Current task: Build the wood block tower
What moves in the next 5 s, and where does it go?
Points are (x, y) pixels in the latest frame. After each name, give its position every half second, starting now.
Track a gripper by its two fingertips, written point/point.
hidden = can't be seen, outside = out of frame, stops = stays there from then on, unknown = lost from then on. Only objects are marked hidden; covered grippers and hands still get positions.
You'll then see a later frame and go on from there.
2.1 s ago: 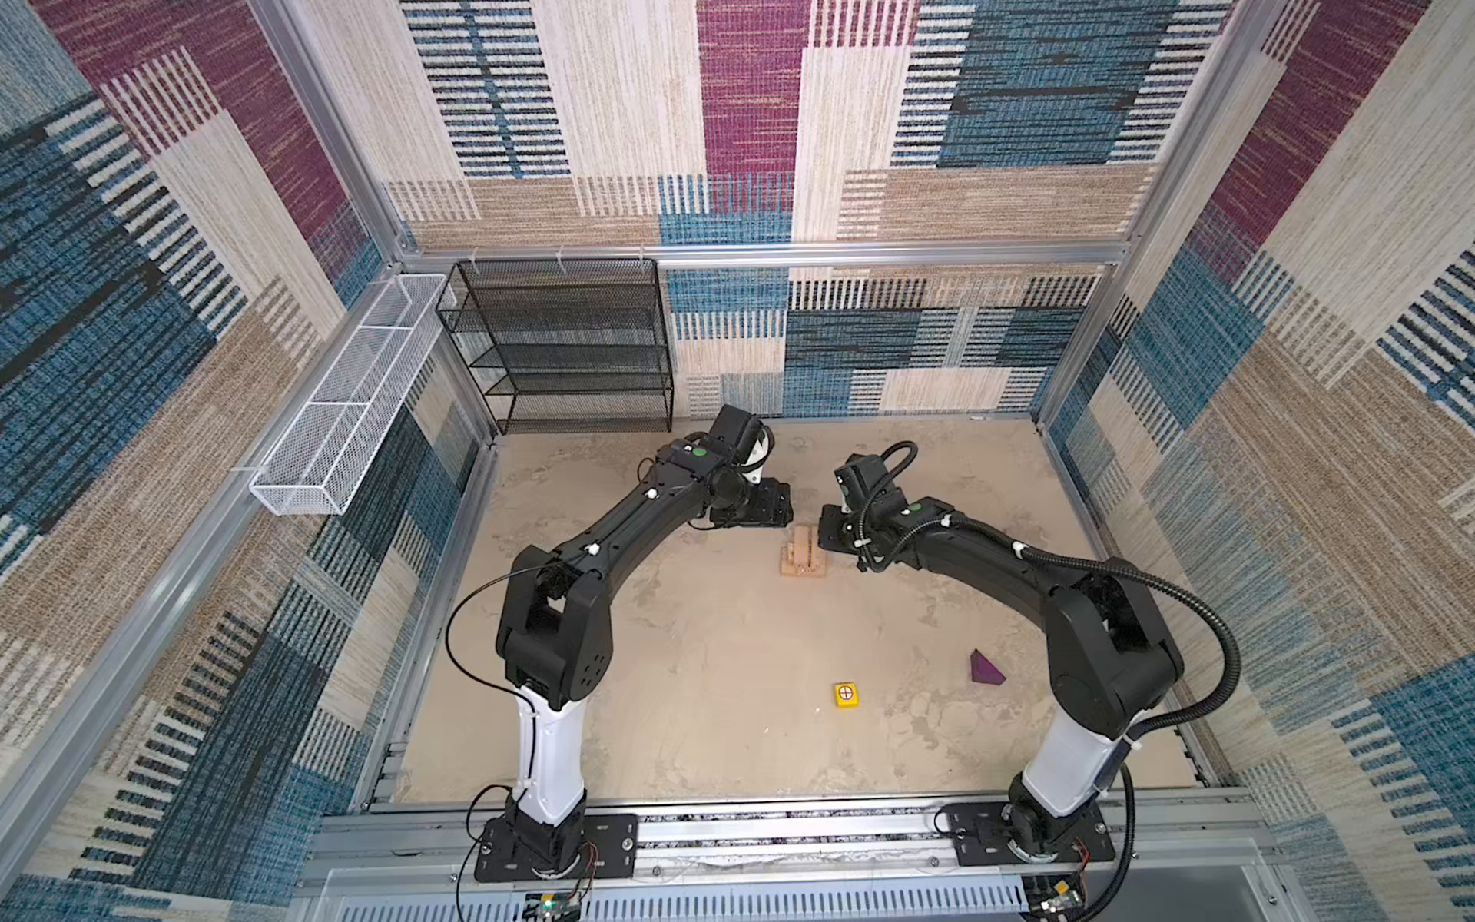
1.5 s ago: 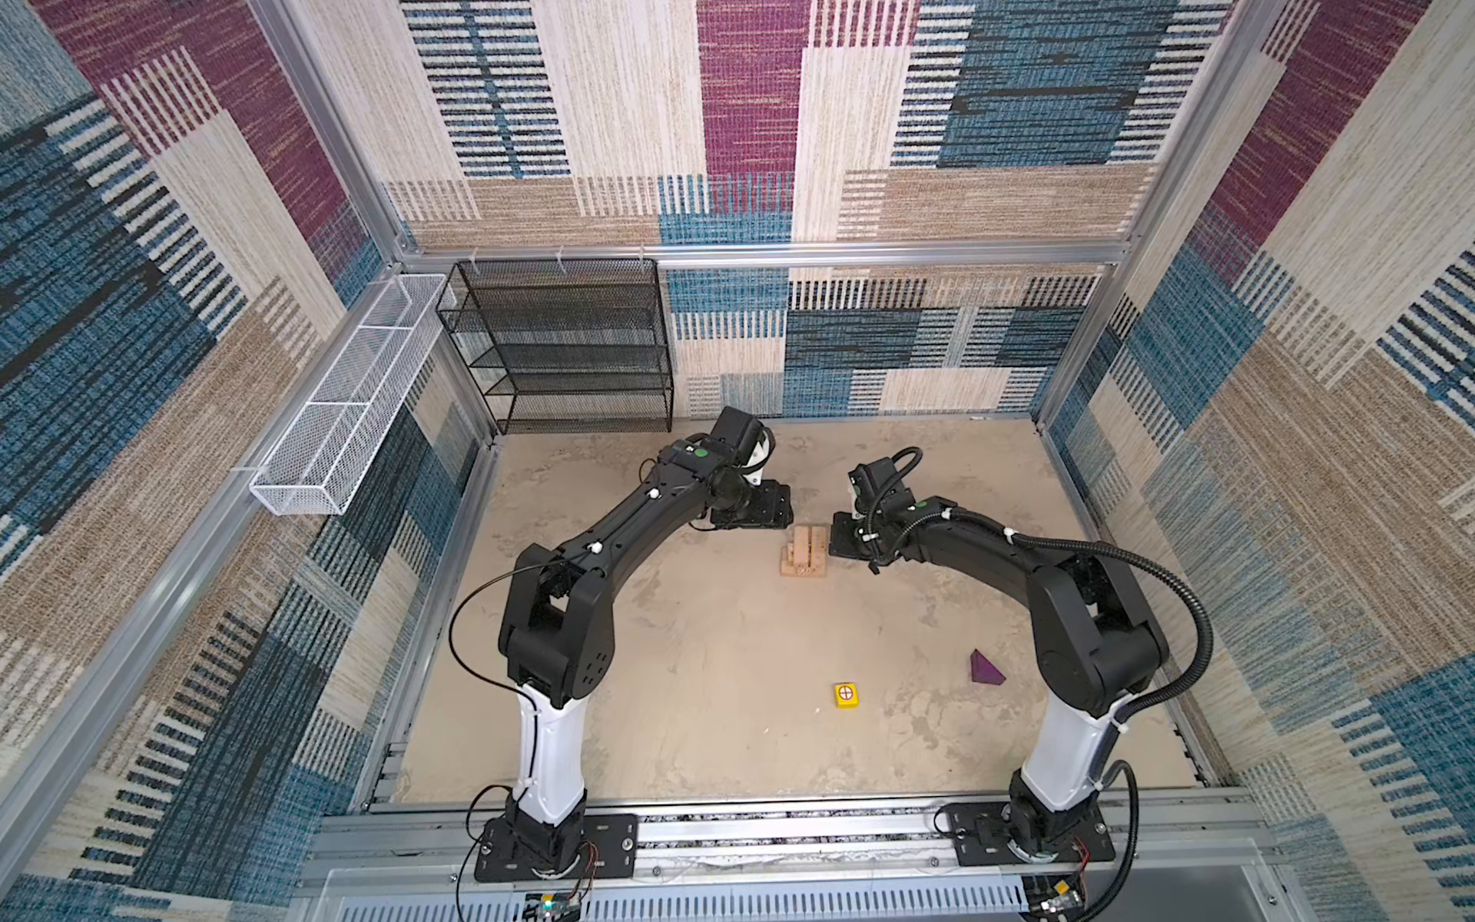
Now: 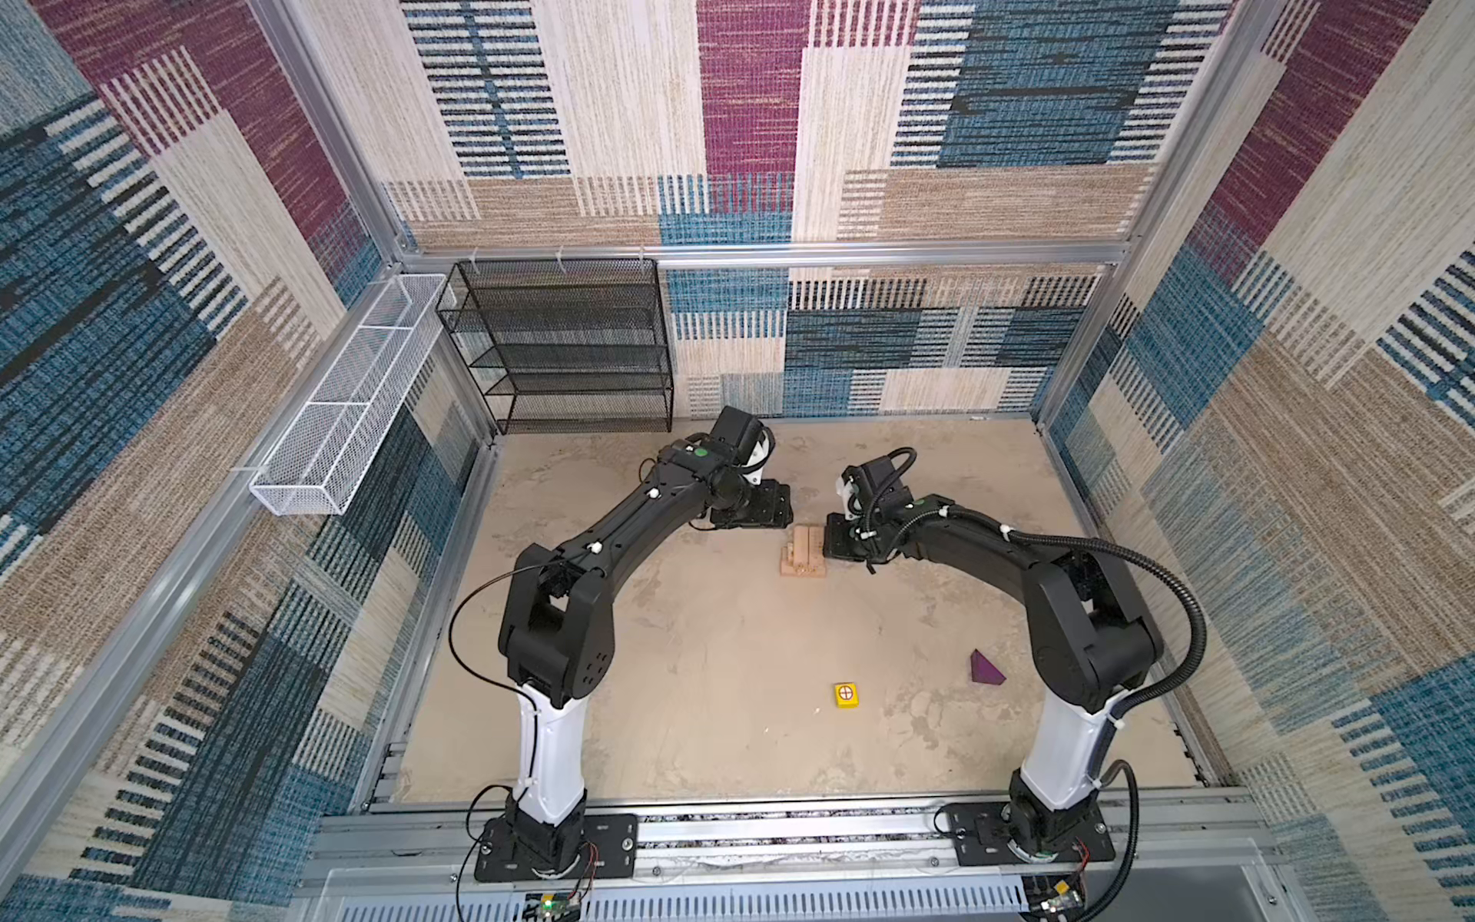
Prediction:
robot's left gripper: (753, 519)/(793, 519) (753, 519)/(793, 519) (743, 510)/(783, 509) (733, 488)/(775, 491) (784, 490)/(825, 511) (788, 522)/(827, 550) (786, 525)/(826, 551) (786, 525)/(826, 551) (802, 544)/(852, 575) stops
robot's right gripper: (825, 546)/(825, 546) (823, 545)/(824, 545) (837, 531)/(838, 531) (879, 476)/(911, 483) (934, 534)/(978, 549) (924, 534)/(960, 546) (927, 509)/(955, 517) (923, 519)/(950, 527) stops

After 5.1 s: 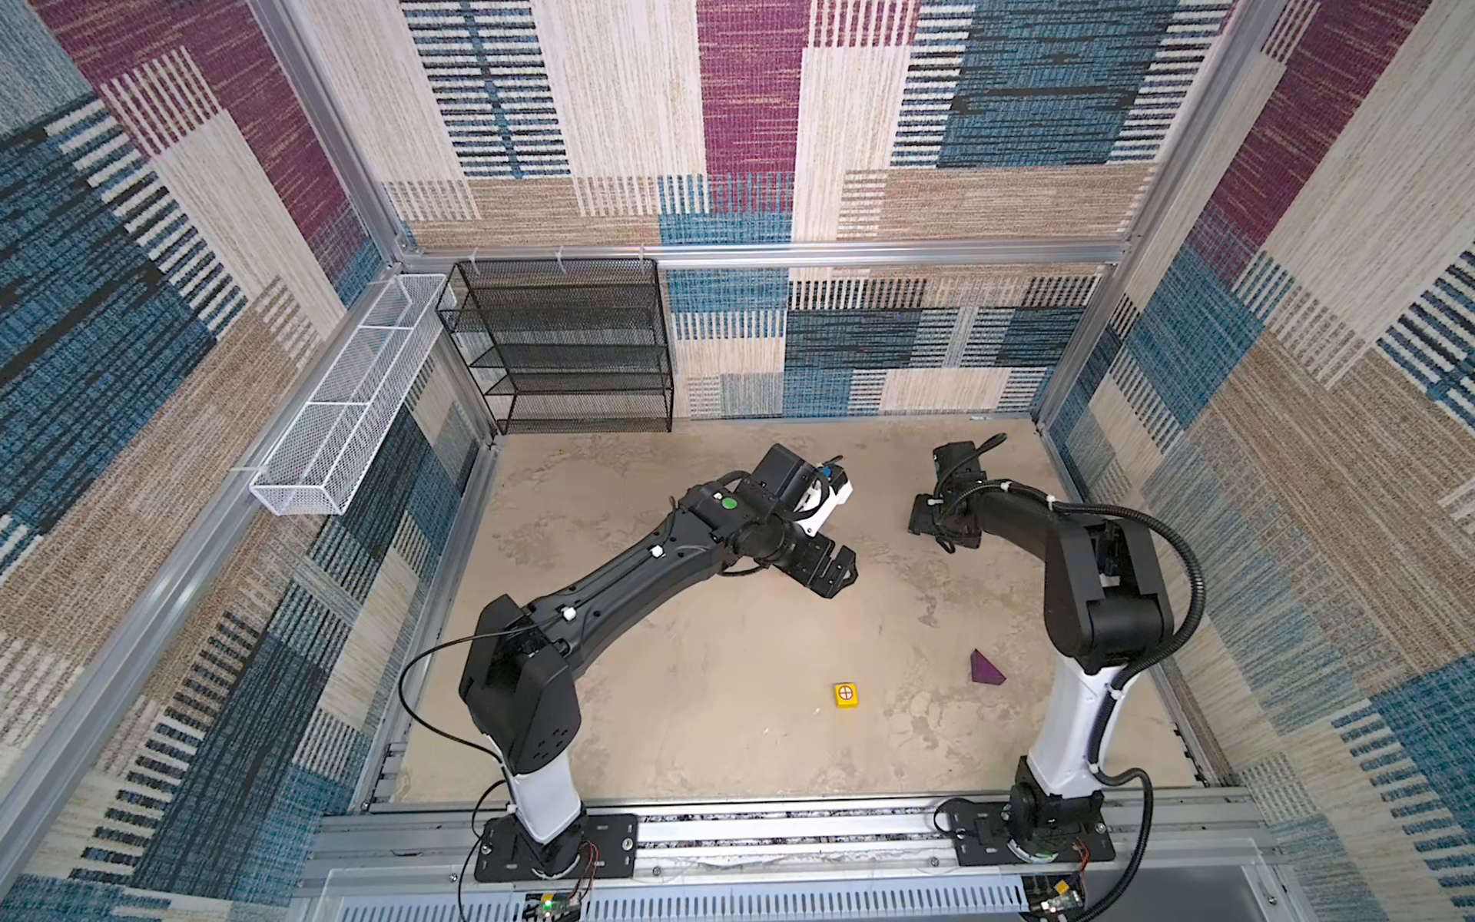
robot's left gripper: (805, 549)/(855, 579) (802, 551)/(852, 580) (802, 550)/(852, 580) (800, 549)/(850, 578) (800, 549)/(850, 578) (797, 550)/(848, 579) (783, 538)/(838, 565) (772, 534)/(829, 559) (747, 529)/(805, 541) (732, 525)/(789, 527) (732, 521)/(788, 524)
robot's right gripper: (919, 523)/(956, 532) (925, 520)/(947, 526) (930, 519)/(948, 523) (930, 519)/(946, 523) (930, 520)/(947, 524) (931, 525)/(946, 528) (933, 539)/(949, 542) (911, 536)/(927, 538) (866, 520)/(881, 523) (812, 528)/(828, 530) (804, 527)/(819, 529)

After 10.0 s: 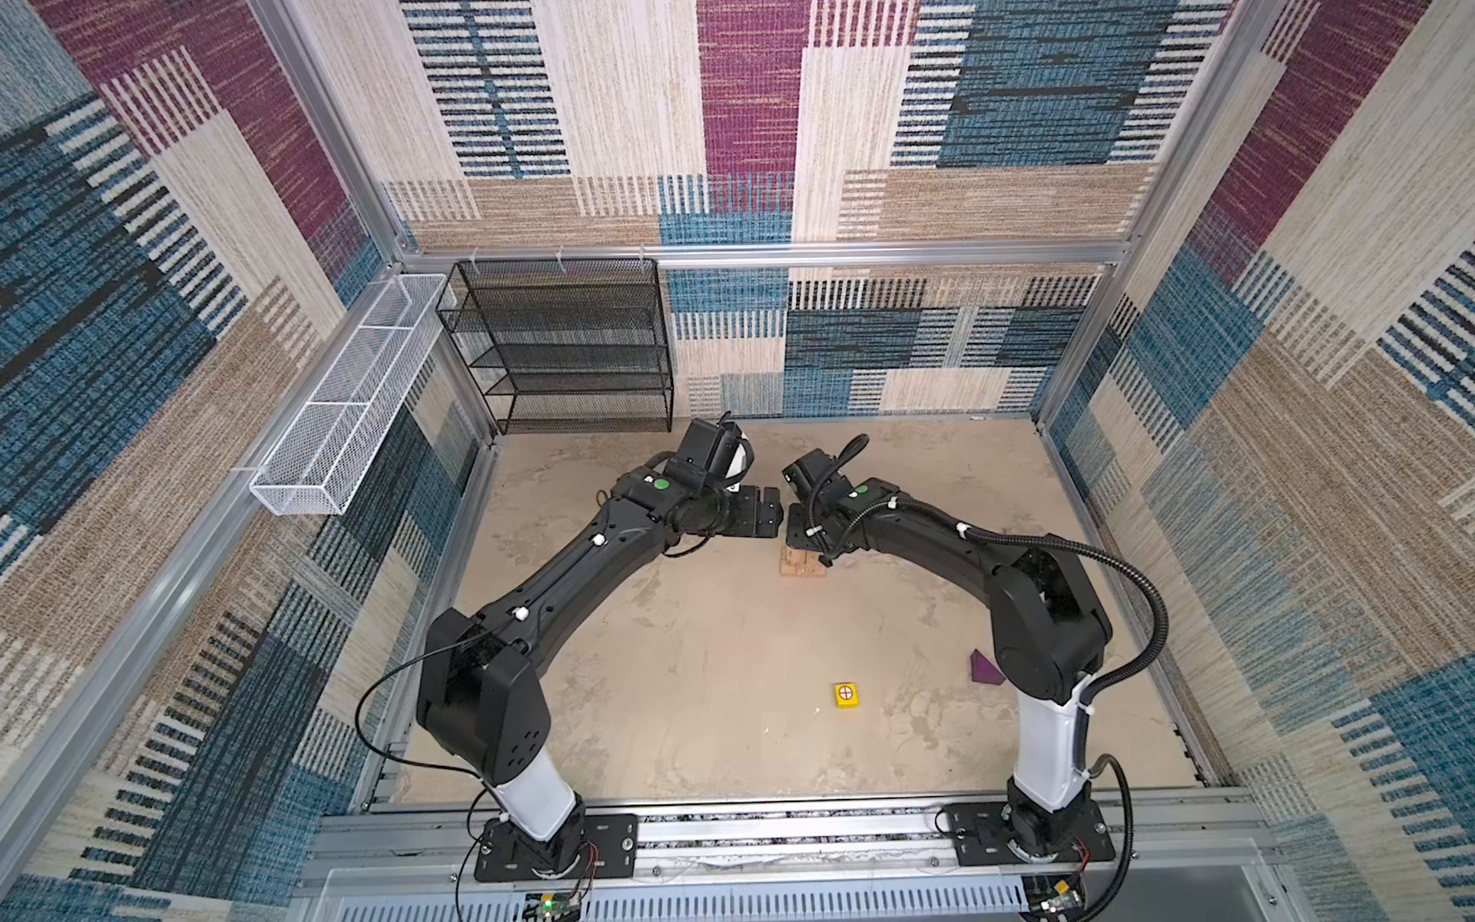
robot's left gripper: (725, 514)/(781, 515) (725, 514)/(781, 515) (713, 501)/(772, 502) (701, 552)/(757, 561) (696, 623)/(747, 644) (694, 633)/(745, 660) stops
robot's right gripper: (796, 533)/(818, 536) (794, 531)/(816, 534) (816, 545)/(841, 548) (841, 631)/(868, 629) (840, 686)/(868, 682) (844, 701)/(873, 698) (841, 700)/(868, 696) stops

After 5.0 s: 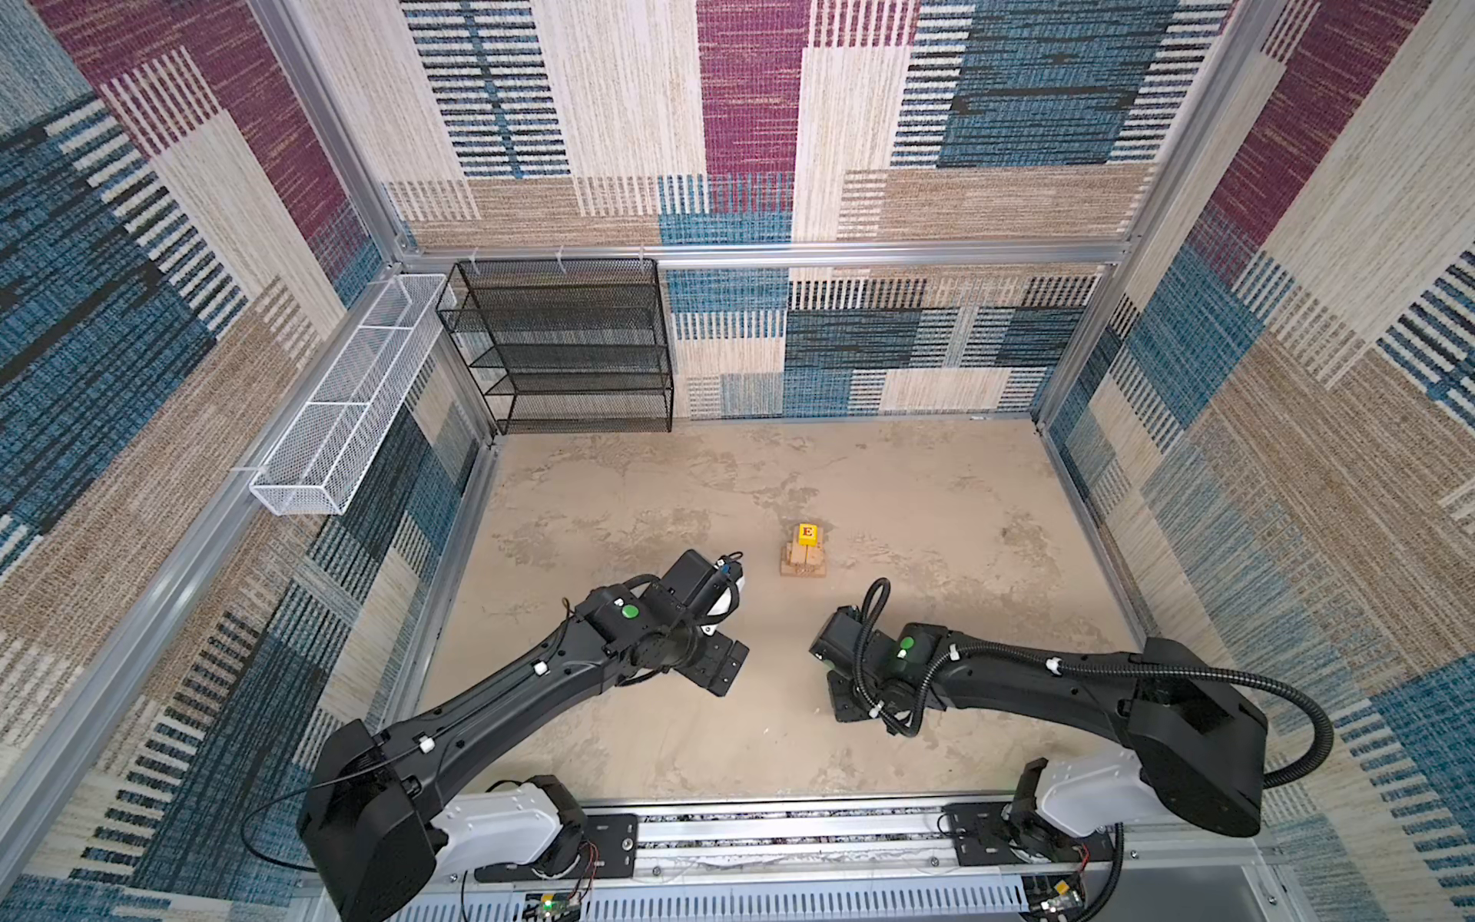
robot's right gripper: (841, 703)/(859, 700) (838, 695)/(856, 693) (831, 688)/(848, 686) (811, 646)/(829, 645) (807, 590)/(825, 590) (800, 569)/(817, 570) (798, 560)/(815, 561) stops

